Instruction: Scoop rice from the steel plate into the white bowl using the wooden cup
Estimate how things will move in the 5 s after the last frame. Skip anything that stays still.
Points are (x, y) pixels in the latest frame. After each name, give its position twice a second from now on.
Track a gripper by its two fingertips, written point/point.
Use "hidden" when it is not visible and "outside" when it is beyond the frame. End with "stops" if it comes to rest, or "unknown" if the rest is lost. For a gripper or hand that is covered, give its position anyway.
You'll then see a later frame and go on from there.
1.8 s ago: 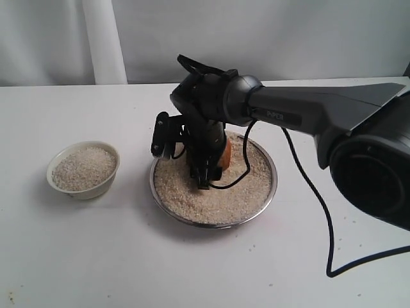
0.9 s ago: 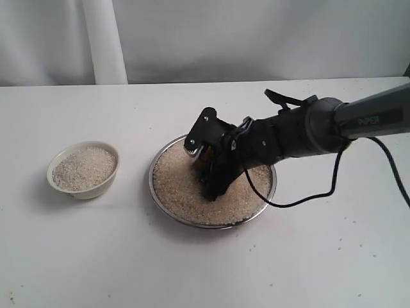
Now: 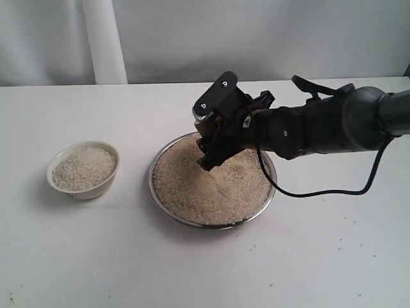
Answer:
wooden cup: (214, 132) (153, 117) (104, 111) (102, 139) (106, 136) (101, 130) (92, 121) (92, 116) hidden hidden (233, 162)
robot's right gripper: (203, 143)/(228, 115) (143, 113)/(169, 79) (97, 129)/(112, 89) (110, 146)/(104, 106) (116, 154)/(96, 116) (116, 144)/(89, 109) (102, 134)/(69, 101) (102, 127)/(68, 95) (125, 104)/(127, 56) (176, 151)/(183, 110) (234, 183)/(227, 144)

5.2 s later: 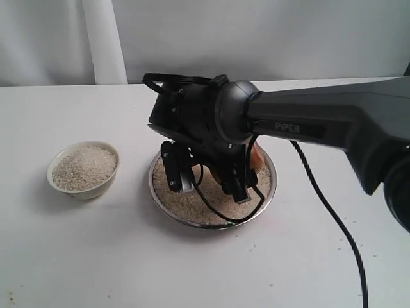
wooden cup: (238, 162) (243, 164) (249, 169) (250, 172) (234, 184) (216, 175) (197, 166) (197, 162) (176, 122) (127, 99) hidden
robot's right gripper: (248, 183)/(236, 146) (257, 180)/(239, 145) (263, 185)/(243, 152) (265, 195)/(246, 161) (244, 213)/(230, 177) (213, 204)/(219, 168) (193, 193)/(209, 161) (194, 177)/(217, 148) (162, 129)/(191, 101) (111, 109)/(138, 74) (101, 129)/(112, 89)

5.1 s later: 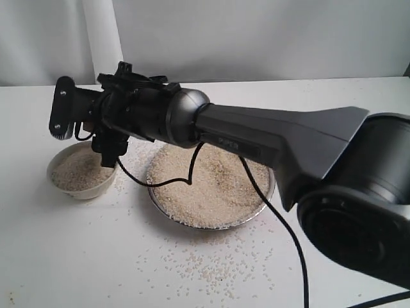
wooden cup: hidden hidden hidden (104, 122) (100, 127) (92, 108) (100, 108) (99, 100) (95, 101) hidden (136, 48)
robot's right gripper: (106, 135)/(113, 94) (111, 142)/(101, 101) (112, 139)/(95, 99) (119, 136)/(96, 99) (108, 139)/(79, 105) (102, 124)/(72, 88) (112, 122)/(81, 87) (111, 113)/(76, 80) (109, 114)/(72, 83) (88, 114)/(89, 66) (121, 62)/(146, 14)

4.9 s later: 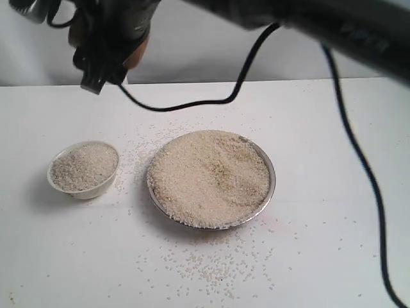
wooden cup: (111, 40) (236, 83) (360, 126) (340, 164) (316, 170) stops
robot's right gripper: (102, 68)/(123, 18) (211, 121)/(240, 85) (317, 124)/(365, 111) (307, 166)/(348, 148) (289, 176)/(319, 157) (288, 181)/(320, 162) (362, 82)/(364, 81) (409, 44)/(409, 44) outside outside outside

